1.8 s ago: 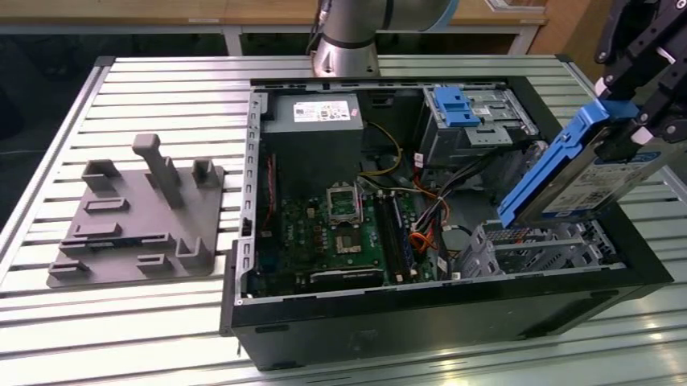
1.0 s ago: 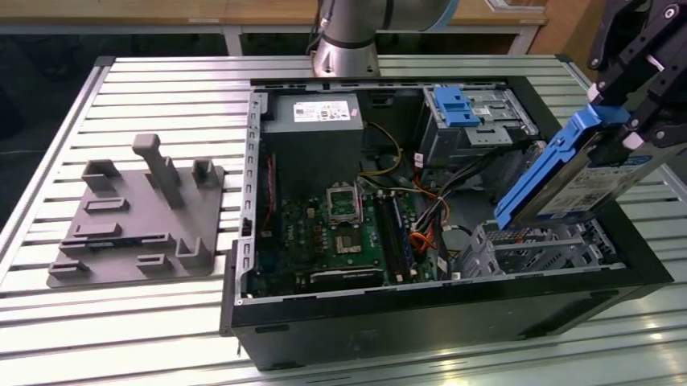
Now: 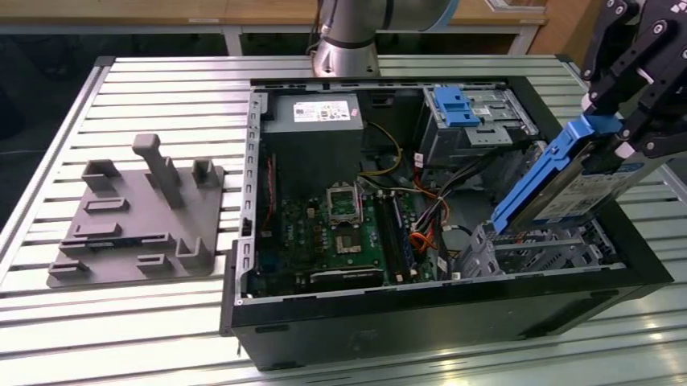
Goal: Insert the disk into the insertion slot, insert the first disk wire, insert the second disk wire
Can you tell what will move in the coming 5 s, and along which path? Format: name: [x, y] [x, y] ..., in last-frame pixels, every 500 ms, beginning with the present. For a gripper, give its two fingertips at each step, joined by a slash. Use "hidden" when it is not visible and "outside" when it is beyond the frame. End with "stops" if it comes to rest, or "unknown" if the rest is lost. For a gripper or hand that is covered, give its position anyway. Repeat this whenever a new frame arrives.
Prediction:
hard disk in blue caddy: [589, 176] [587, 179] [586, 181] [584, 182] [582, 184] [580, 185] [578, 187] [575, 190] [573, 193] [569, 198] [564, 204]
gripper: [575, 140]/[592, 163] [573, 143]/[590, 167] [571, 146]/[587, 169] [569, 148]/[585, 172] [567, 150]/[583, 174] [566, 153]/[582, 176] [564, 156]/[579, 179] [561, 160]/[576, 183] [557, 164]/[572, 188] [554, 169]/[568, 193] [549, 176]/[563, 199]

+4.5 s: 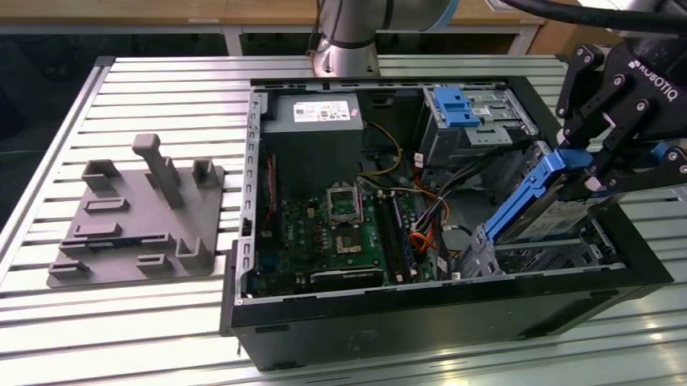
hard disk in blue caddy: [569, 198] [564, 204] [549, 217] [529, 235] [522, 244] [515, 252] [507, 261] stops
gripper: [554, 169]/[568, 193] [549, 176]/[563, 199] [544, 182]/[558, 205] [541, 182]/[557, 210] [539, 176]/[562, 216] stops

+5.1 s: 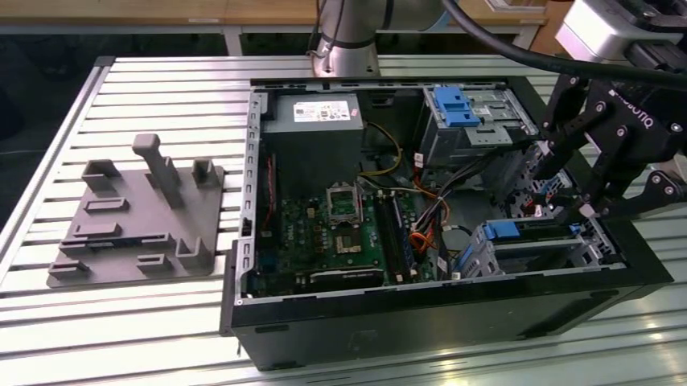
gripper: [540, 179]/[564, 219] [540, 180]/[564, 220] [541, 181]/[563, 220] [540, 176]/[561, 215] [544, 173]/[565, 210] [547, 169]/[569, 205] [551, 167]/[573, 201] [556, 165]/[578, 198] [562, 163]/[584, 196] stops

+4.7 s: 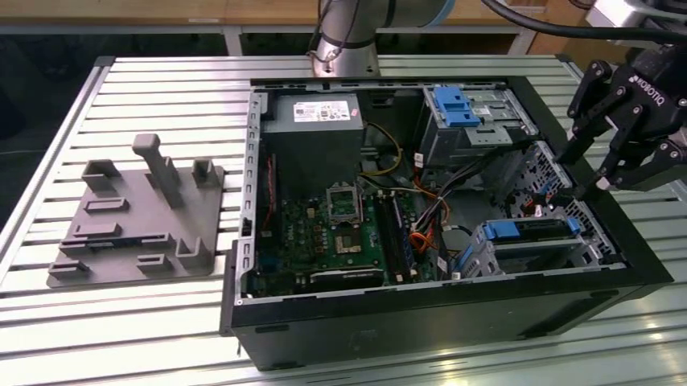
gripper: [564, 165]/[583, 197] [563, 167]/[580, 199] [566, 169]/[583, 200] [565, 171]/[583, 202] [565, 176]/[582, 206] [562, 184]/[574, 205] [560, 185]/[572, 206] stops

